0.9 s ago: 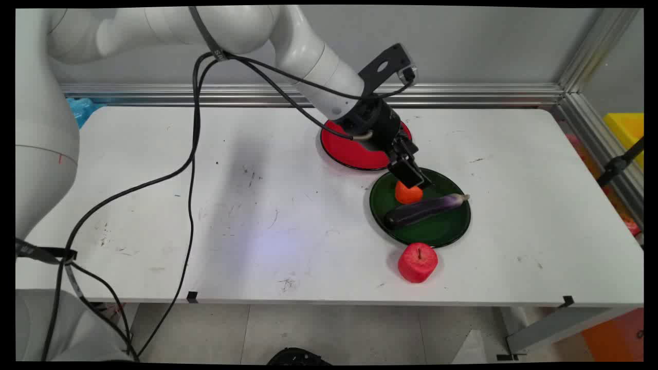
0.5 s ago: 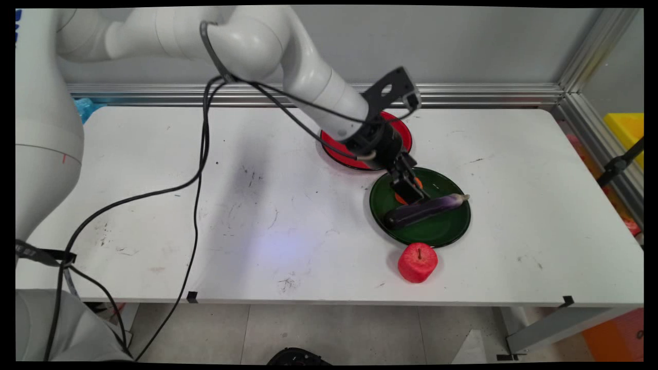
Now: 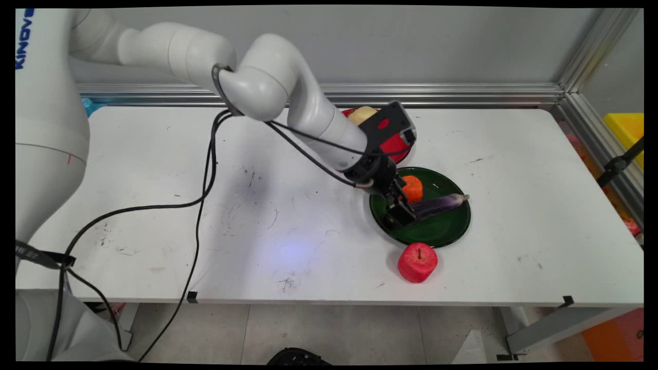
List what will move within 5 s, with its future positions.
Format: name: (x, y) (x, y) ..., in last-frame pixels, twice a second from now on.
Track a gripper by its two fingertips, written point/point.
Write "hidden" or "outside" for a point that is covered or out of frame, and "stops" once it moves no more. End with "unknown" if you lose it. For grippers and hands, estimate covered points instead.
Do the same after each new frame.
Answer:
purple eggplant: (424, 210) (424, 210) (424, 210) (429, 211) (433, 206) (410, 198) (374, 191) (342, 184) (329, 181) stops
black gripper: (402, 226)/(415, 219) (401, 229)/(415, 221) (400, 232)/(415, 224) (401, 230)/(412, 222) (400, 222)/(412, 215) (375, 214)/(387, 206) (339, 204)/(352, 197) (310, 196)/(324, 189) (300, 191)/(313, 184) stops

